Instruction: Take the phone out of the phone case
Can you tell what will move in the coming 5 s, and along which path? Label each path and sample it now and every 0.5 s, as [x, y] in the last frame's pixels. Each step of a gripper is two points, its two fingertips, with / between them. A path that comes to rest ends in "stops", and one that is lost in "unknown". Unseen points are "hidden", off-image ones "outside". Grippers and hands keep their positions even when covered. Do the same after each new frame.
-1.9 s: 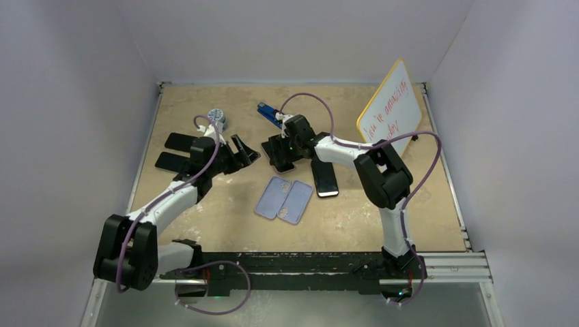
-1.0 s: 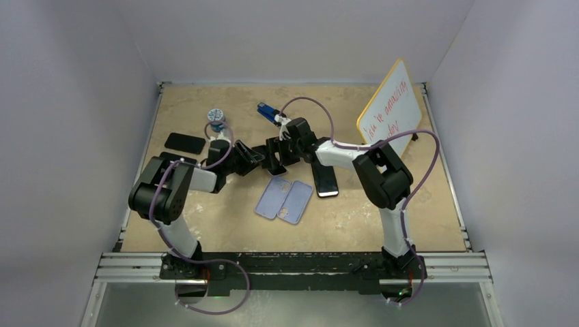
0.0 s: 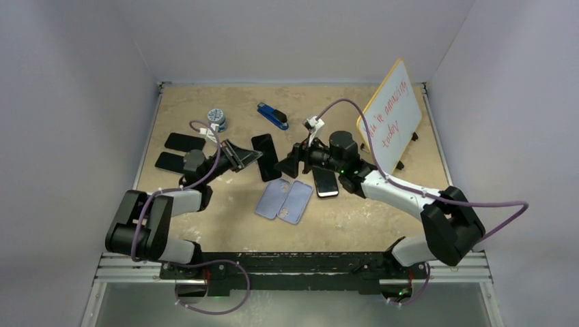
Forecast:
robot's left gripper: [260, 152]/[261, 152] [260, 152]/[260, 152] [263, 156]/[264, 157] [266, 158]/[266, 159] [268, 157]/[268, 160] [269, 158]/[269, 159] stops
robot's right gripper: [275, 166]/[287, 155] [279, 183]/[285, 168] [277, 187]/[278, 175] [273, 182]/[273, 181] [272, 179]/[271, 178] [273, 181]/[272, 177] [276, 186]/[275, 178] [278, 192]/[275, 181] [280, 197]/[276, 184] [277, 191]/[275, 182] [277, 193]/[275, 187]

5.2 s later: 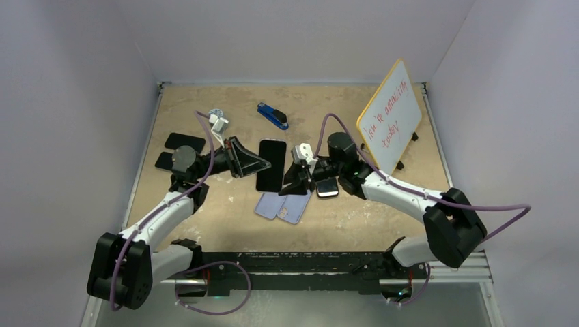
black smartphone with pink edge: [271, 165] [270, 163] [271, 162] [271, 160] [269, 156] [266, 158] [264, 162] [256, 155] [253, 152] [253, 152] [256, 156]
clear phone case with white ring: [271, 165] [270, 163] [271, 162] [271, 160] [269, 156] [266, 158] [264, 162] [256, 155] [253, 152] [253, 152] [256, 156]
robot's left gripper: [270, 161]/[271, 162] [268, 160]/[268, 161] [274, 159]/[274, 160] [273, 159]/[274, 160] [270, 155]/[271, 157] [269, 154]/[269, 156] [263, 157]/[263, 157] [252, 151]/[253, 151] [249, 149]/[249, 148] [249, 149]/[249, 148] [253, 153]/[253, 152]
robot's right gripper: [277, 193]/[275, 187] [275, 189]/[274, 184] [273, 184]/[273, 180] [274, 184]/[274, 182] [276, 177]/[276, 175] [276, 175]/[277, 172] [289, 164]/[298, 154] [274, 179]/[283, 172] [260, 177]/[268, 171] [254, 177]/[258, 173] [255, 183]/[256, 182]

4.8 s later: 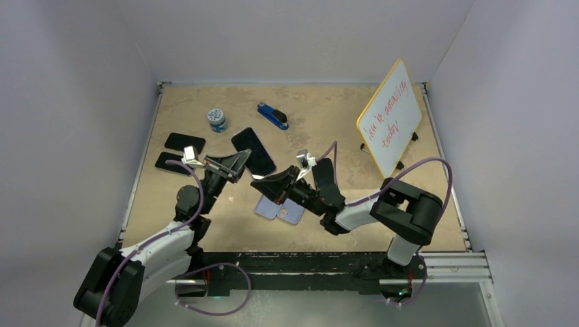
black smartphone with pink edge: [253, 153] [262, 159] [269, 161] [273, 169] stops
clear phone case with white ring: [253, 153] [262, 159] [269, 161] [273, 169] stops
robot's left gripper: [251, 151]/[251, 150] [260, 160]/[259, 158] [268, 159]/[267, 157] [272, 170]/[271, 170] [272, 167]/[271, 167] [272, 168]/[273, 169] stops
robot's right gripper: [253, 180]/[254, 180] [263, 187]/[264, 186] [270, 186]/[271, 184] [289, 172]/[293, 168] [289, 191]/[293, 179] [289, 195]/[291, 178] [285, 194]/[285, 182] [287, 195]/[286, 185] [285, 197]/[284, 188] [282, 192]/[281, 188] [278, 188]/[278, 183]

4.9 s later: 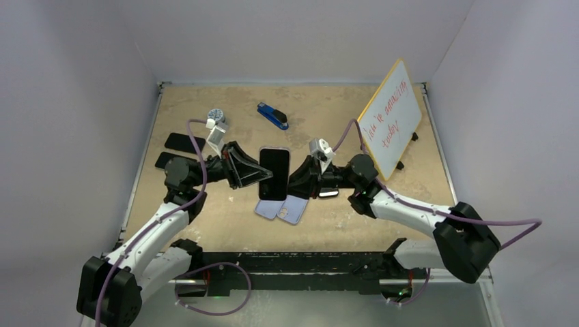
clear phone case with white ring: [274, 173] [278, 171] [281, 171] [278, 176] [278, 176] [278, 175] [278, 175] [278, 174] [276, 168] [267, 168] [255, 176]
robot's left gripper: [273, 171]/[273, 173] [278, 168]/[278, 169] [277, 166]/[280, 167] [251, 166]/[265, 167] [268, 173]/[283, 182] [276, 184]/[290, 195] [273, 185]/[281, 191] [272, 184]/[276, 187] [269, 181]/[270, 183] [257, 169]/[259, 171] [218, 158]/[221, 158]
robot's right gripper: [279, 188]/[278, 184] [275, 182]/[275, 181] [277, 184]/[277, 184] [276, 190]/[276, 190] [275, 189]/[275, 189] [275, 188]/[275, 188] [275, 187]/[275, 187] [275, 185]/[275, 186] [273, 183]/[273, 183] [261, 173]/[262, 174] [249, 189]/[250, 189]

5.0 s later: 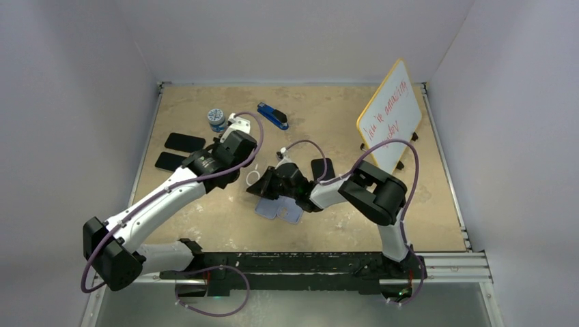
black smartphone with pink edge: hidden hidden hidden [190, 159] [182, 166] [178, 177] [173, 183] stops
clear phone case with white ring: [254, 177] [253, 181] [251, 185] [250, 191] stops
robot's left gripper: [217, 158]/[220, 158] [212, 157]/[214, 158] [193, 159]/[195, 159] [166, 171]/[169, 171] [162, 184]/[164, 184] [172, 187]/[176, 186] [174, 187]/[196, 180] [155, 180]/[175, 165] [151, 181]/[169, 165] [151, 184]/[168, 166] [154, 180]/[174, 163]
robot's right gripper: [249, 190]/[249, 191] [242, 200]/[249, 203] [241, 197]/[256, 198] [251, 199]/[268, 193] [277, 191]/[295, 185] [280, 186]/[298, 180] [281, 186]/[300, 179] [285, 181]/[306, 175] stops

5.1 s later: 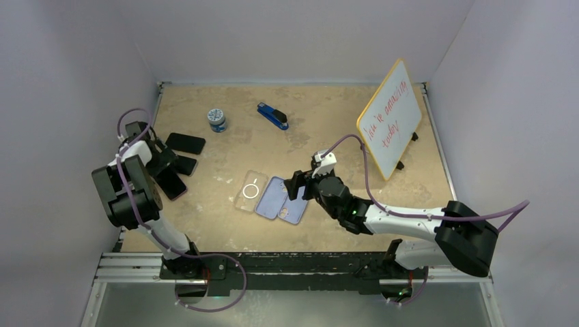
black smartphone in dark case: [325, 177] [325, 177] [325, 177] [325, 177] [325, 177] [325, 177] [325, 177] [325, 177] [325, 177] [326, 179] [312, 176]
robot's left gripper: [153, 182]/[172, 165] [149, 189]/[167, 171] [157, 197]/[171, 175] [171, 187]/[178, 163] [166, 181]/[178, 159] [203, 159]/[228, 155] [200, 159]/[229, 162] [201, 162]/[231, 164] [206, 162]/[234, 166] [223, 167]/[248, 172] [245, 170]/[265, 169]
robot's right gripper: [285, 180]/[307, 174] [285, 181]/[307, 174] [286, 180]/[307, 174] [287, 180]/[310, 173] [297, 184]/[322, 176] [311, 179]/[337, 174] [313, 176]/[338, 173] [315, 177]/[339, 173] [315, 179]/[335, 175] [316, 180]/[334, 176] [301, 176]/[319, 168]

